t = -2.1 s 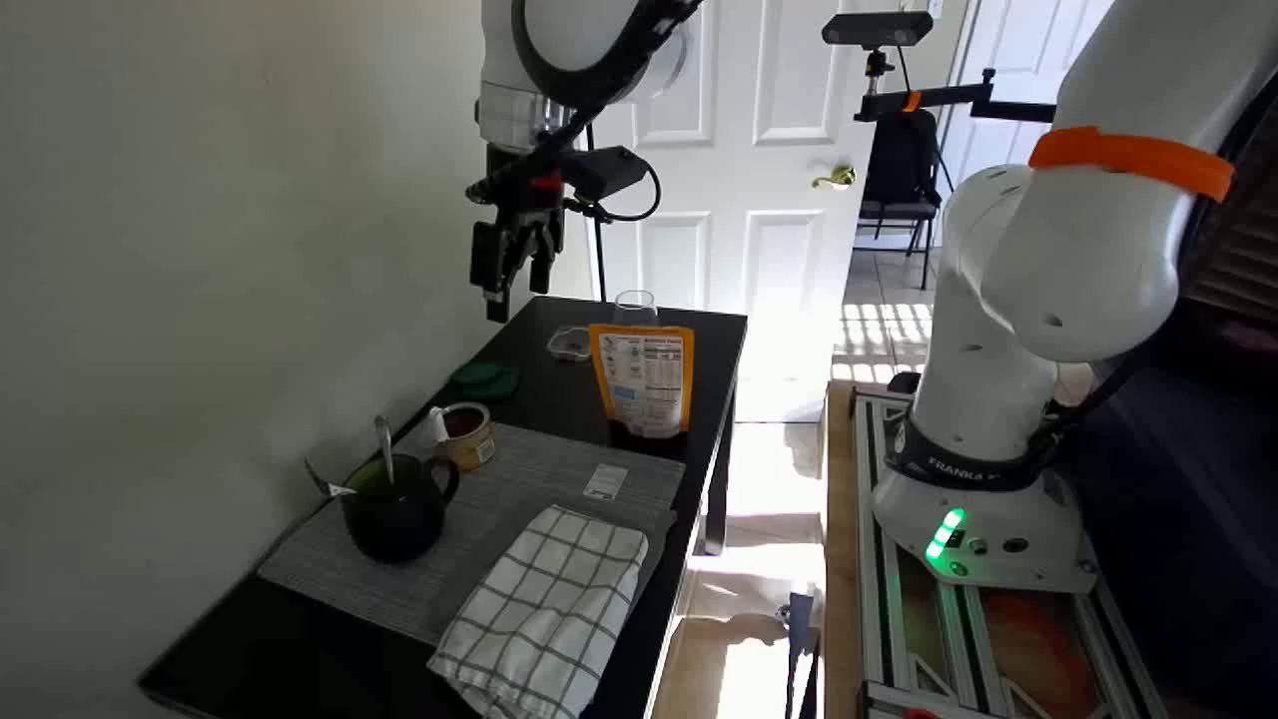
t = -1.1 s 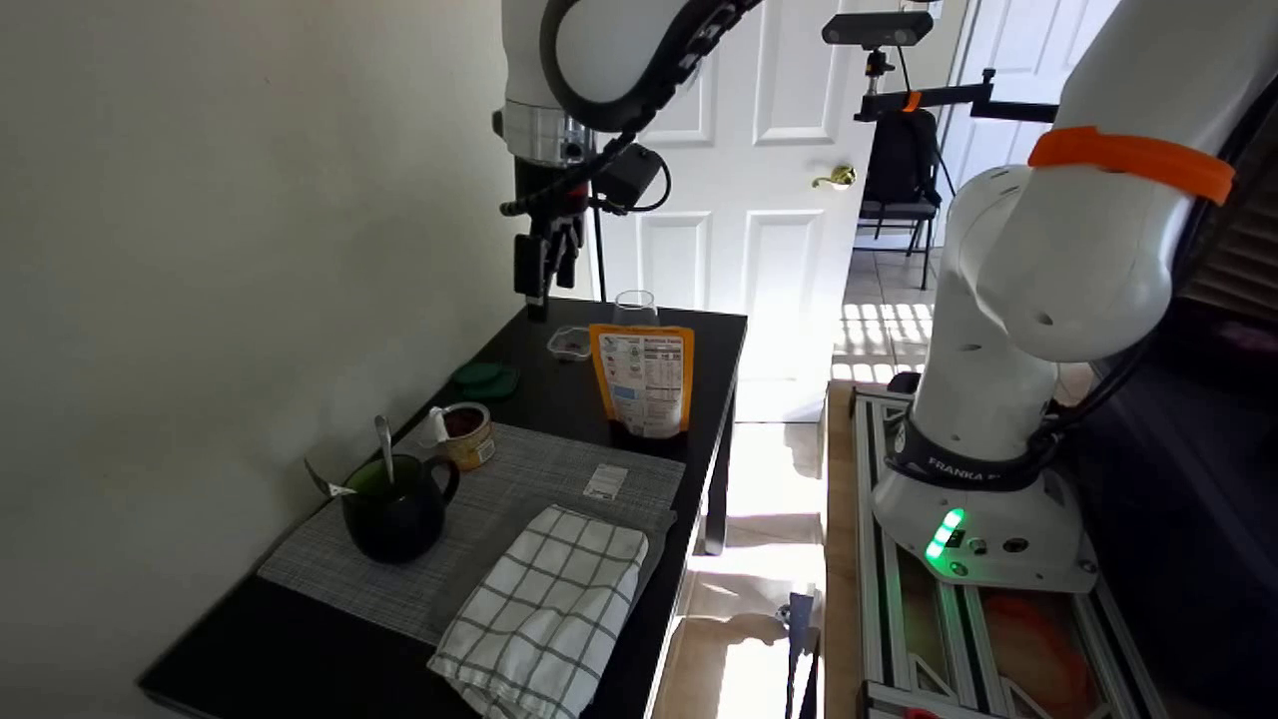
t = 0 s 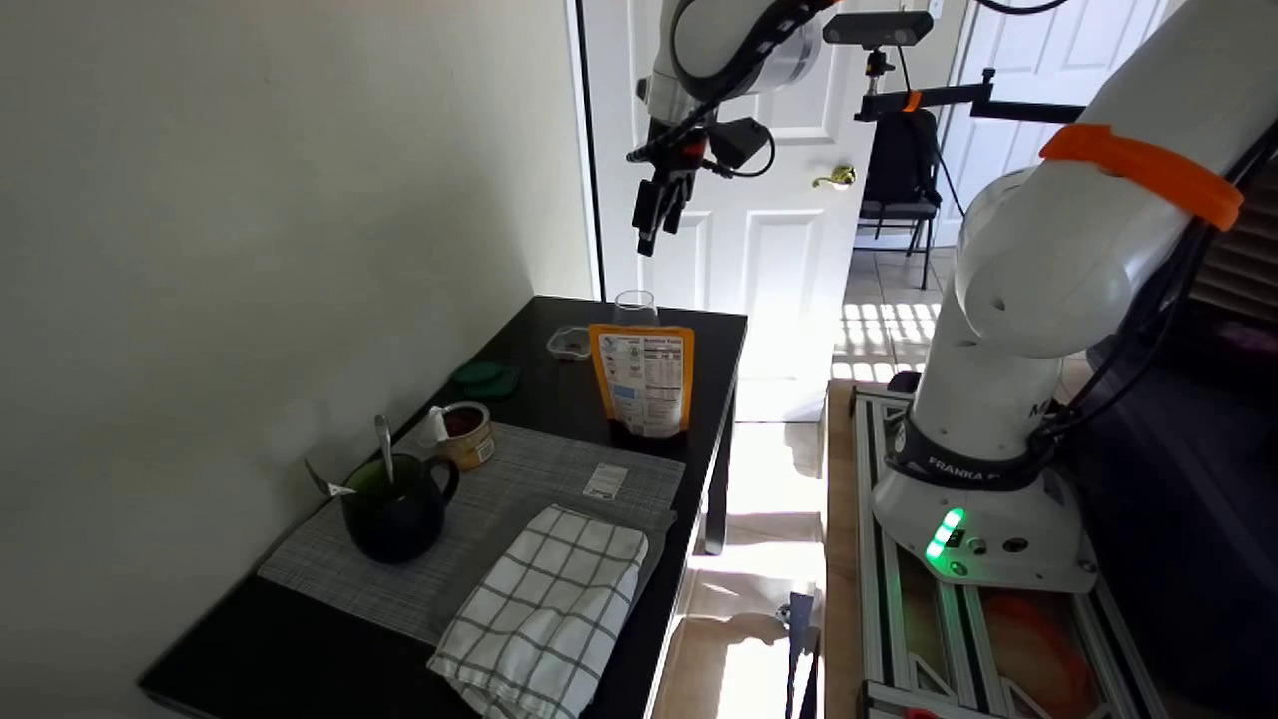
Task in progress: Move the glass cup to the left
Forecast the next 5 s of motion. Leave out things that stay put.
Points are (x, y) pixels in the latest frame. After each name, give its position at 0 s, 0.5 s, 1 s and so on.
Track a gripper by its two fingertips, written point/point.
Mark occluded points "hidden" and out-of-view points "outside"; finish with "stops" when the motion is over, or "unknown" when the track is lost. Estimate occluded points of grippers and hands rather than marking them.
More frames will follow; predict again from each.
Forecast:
gripper: (668, 232)/(646, 254) (669, 226)/(650, 247) (685, 231)/(682, 247) (662, 241)/(657, 255) (662, 240)/(658, 254) (645, 247)/(638, 266) (638, 286)/(628, 313) (646, 299)/(636, 327) (641, 302)/(631, 330) (635, 314)/(630, 330) (631, 316)/(631, 317)

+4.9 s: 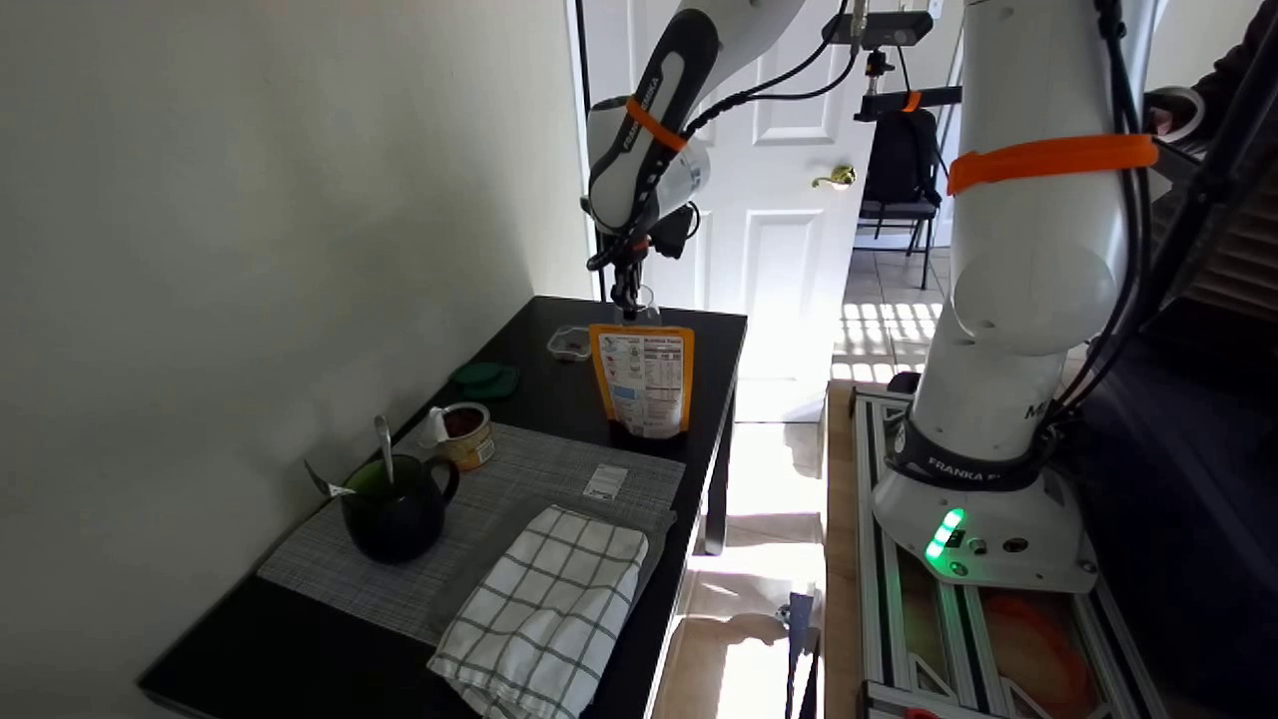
clear glass cup: (637, 320) (630, 318) (598, 311) (574, 317) (543, 336) (533, 362) (525, 399) (527, 426) (517, 434) (505, 440) (505, 436)
gripper: (631, 316)/(630, 317) (624, 314)/(623, 315) (590, 298)/(589, 298) (590, 296)/(590, 297) (543, 324)/(542, 324) (533, 346)/(532, 347) (529, 389)/(530, 390) (534, 420)/(535, 422) (546, 440)/(547, 441) (522, 444)/(523, 445) (506, 431)/(506, 433)

